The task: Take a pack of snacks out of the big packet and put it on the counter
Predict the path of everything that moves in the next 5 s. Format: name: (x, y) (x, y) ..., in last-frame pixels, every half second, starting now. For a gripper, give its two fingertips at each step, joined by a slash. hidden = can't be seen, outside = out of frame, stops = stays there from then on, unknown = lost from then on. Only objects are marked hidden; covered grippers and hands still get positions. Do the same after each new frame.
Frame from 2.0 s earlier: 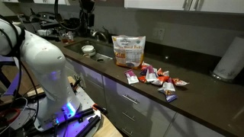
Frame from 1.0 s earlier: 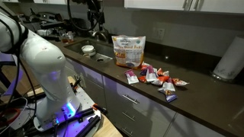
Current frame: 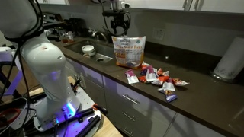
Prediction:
gripper: (125, 35)/(116, 34) (129, 36)/(120, 36) (129, 43)/(120, 43) (131, 49)/(121, 49) (129, 50)/(120, 50) (127, 56)/(118, 56) (130, 58)/(121, 58) (132, 62)/(123, 62) (132, 62)/(127, 62) (130, 61)/(129, 61) (128, 60)/(128, 60)

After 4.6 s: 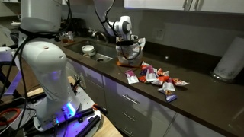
gripper: (130, 61)/(129, 61) (128, 59)/(127, 59) (127, 50)/(126, 50) (126, 42)/(125, 42) (127, 38)/(125, 39) (130, 44)/(124, 44) (132, 54)/(123, 55) (134, 61)/(125, 62) (133, 66)/(124, 66) (131, 66)/(126, 66) (130, 61)/(126, 61)

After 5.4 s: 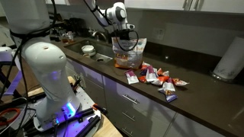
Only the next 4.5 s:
purple snack pack: hidden hidden (128, 40) (130, 34) (132, 27) (138, 29) (143, 39) (144, 51) (142, 62) (140, 71)
gripper: (129, 54)/(126, 54) (129, 49)/(125, 49) (131, 42)/(127, 43) (132, 35)/(129, 36) (134, 26)/(130, 27) (141, 29)/(137, 30) (146, 41)/(142, 41) (146, 52)/(142, 51) (146, 56)/(141, 55) (145, 47)/(135, 46)

